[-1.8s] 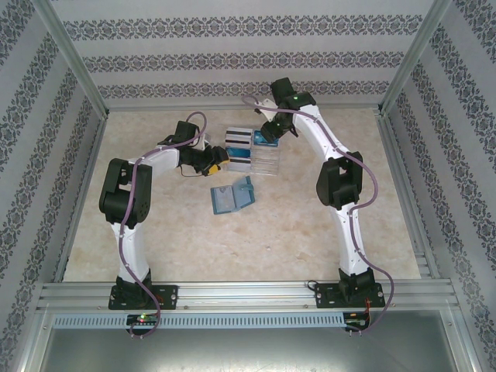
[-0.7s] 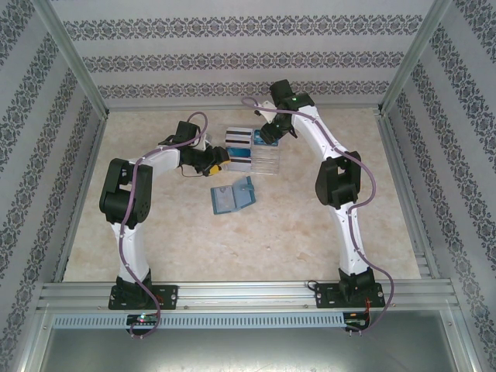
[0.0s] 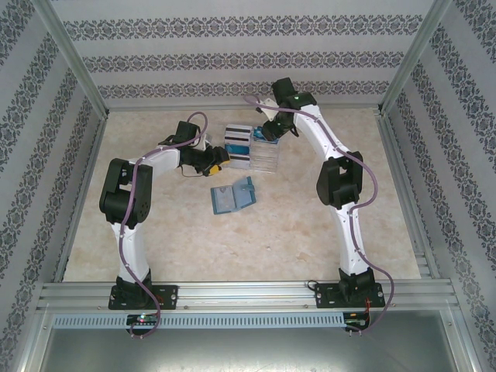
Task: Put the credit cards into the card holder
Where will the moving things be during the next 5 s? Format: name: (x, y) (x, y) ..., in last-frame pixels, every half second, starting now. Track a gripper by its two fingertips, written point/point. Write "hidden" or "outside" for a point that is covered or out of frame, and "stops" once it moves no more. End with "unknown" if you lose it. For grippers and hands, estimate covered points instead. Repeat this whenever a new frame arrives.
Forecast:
clear acrylic card rack: (251, 148) (251, 147) (251, 147) (251, 147) (251, 147) (252, 146) (252, 146) (252, 145) (251, 142) (250, 140) (250, 138)

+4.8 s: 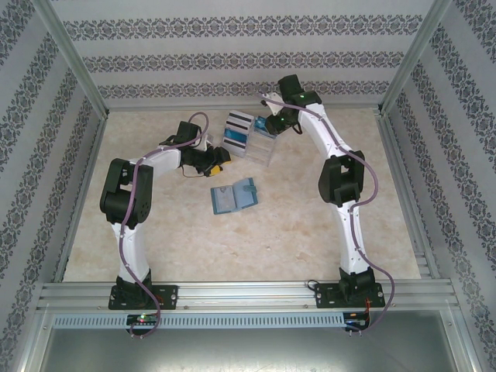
robot's left gripper: (222, 169)/(231, 162) (222, 169)/(231, 162) (223, 169)/(232, 162) (224, 170)/(232, 163) (224, 169)/(233, 162) (224, 168)/(233, 161) (224, 168)/(233, 161) (224, 168)/(233, 161) (216, 140)/(224, 132) (218, 112)/(226, 105) (234, 113)/(240, 105)
robot's right gripper: (271, 129)/(277, 125) (275, 128)/(279, 126) (270, 131)/(282, 125) (271, 132)/(283, 126) (272, 130)/(283, 124) (272, 128)/(283, 123) (273, 124)/(283, 119) (270, 123)/(285, 116) (268, 129)/(282, 122) stops

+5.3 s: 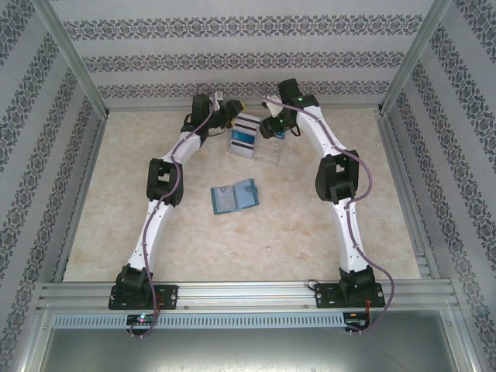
blue credit card: (274, 130) (287, 145) (287, 145) (288, 145) (289, 144) (290, 143) (290, 142) (290, 139) (287, 138) (278, 138) (266, 150)
clear acrylic card rack: (257, 139) (268, 152) (269, 152) (270, 153) (270, 152) (270, 152) (271, 151) (272, 147) stops
robot's left gripper: (240, 115)/(245, 108) (253, 127)/(258, 120) (250, 124)/(255, 117) (246, 125)/(252, 119) (244, 129)/(251, 123) (244, 131)/(250, 125) (244, 130)/(250, 124) (244, 131)/(250, 125) (243, 132)/(250, 125) (239, 135)/(246, 128) (211, 171)/(221, 166)
robot's right gripper: (265, 133)/(278, 127) (271, 141)/(285, 135) (279, 146)/(294, 139) (283, 144)/(297, 138) (285, 143)/(299, 137) (286, 138)/(299, 132) (287, 137)/(297, 133) (289, 133)/(294, 131) (290, 131)/(292, 131) (288, 125)/(289, 125) (252, 162)/(252, 162)

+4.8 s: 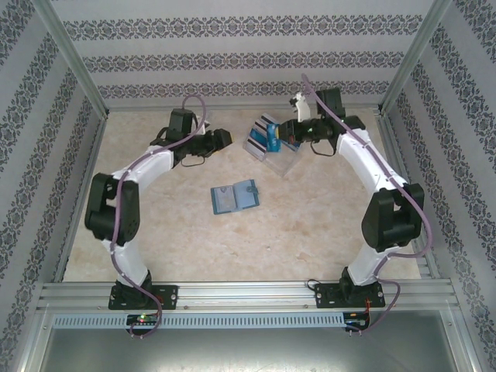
blue credit card: (273, 138) (255, 168) (240, 191) (240, 192) (237, 193) (238, 194) (233, 194) (230, 194) (231, 197) stops
robot's left gripper: (223, 146)/(233, 141) (202, 196)/(212, 192) (206, 206)/(213, 203) stops
robot's right gripper: (276, 134)/(277, 134) (241, 182)/(242, 182) (244, 186)/(244, 187) (244, 187)/(245, 187) (239, 187)/(239, 187) (241, 190)/(241, 191) (236, 188)/(236, 188) (232, 190)/(232, 190) (233, 192)/(233, 192) (230, 193)/(230, 193) (227, 194)/(235, 194)

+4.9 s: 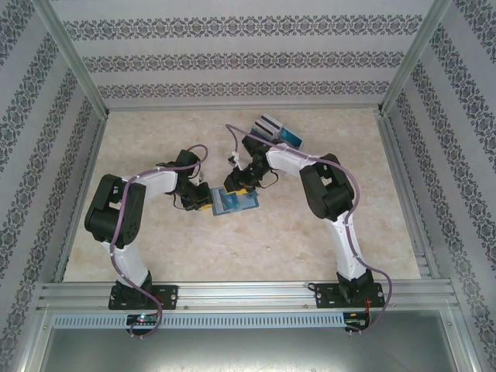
teal folding card holder: (234, 198) (235, 199) (235, 199) (235, 197) (236, 196) (238, 195) (236, 195) (226, 188) (223, 188) (222, 189) (225, 193)
robot's left gripper: (210, 206)/(212, 206) (211, 206)/(213, 205) (212, 206)/(213, 205) (212, 206)/(214, 205) (212, 206)/(214, 205) (212, 180)/(221, 177) (218, 185)/(220, 184) (217, 211)/(219, 210) (216, 187)/(218, 187) (221, 158)/(223, 157) (217, 180)/(219, 179)
robot's right gripper: (226, 194)/(233, 194) (232, 192)/(242, 191) (231, 199)/(241, 197) (227, 200)/(236, 198) (226, 199)/(236, 196) (245, 197)/(256, 196) (240, 211)/(251, 211) (218, 174)/(228, 175) (237, 166)/(246, 166) (262, 182)/(272, 184) (280, 160)/(290, 163)

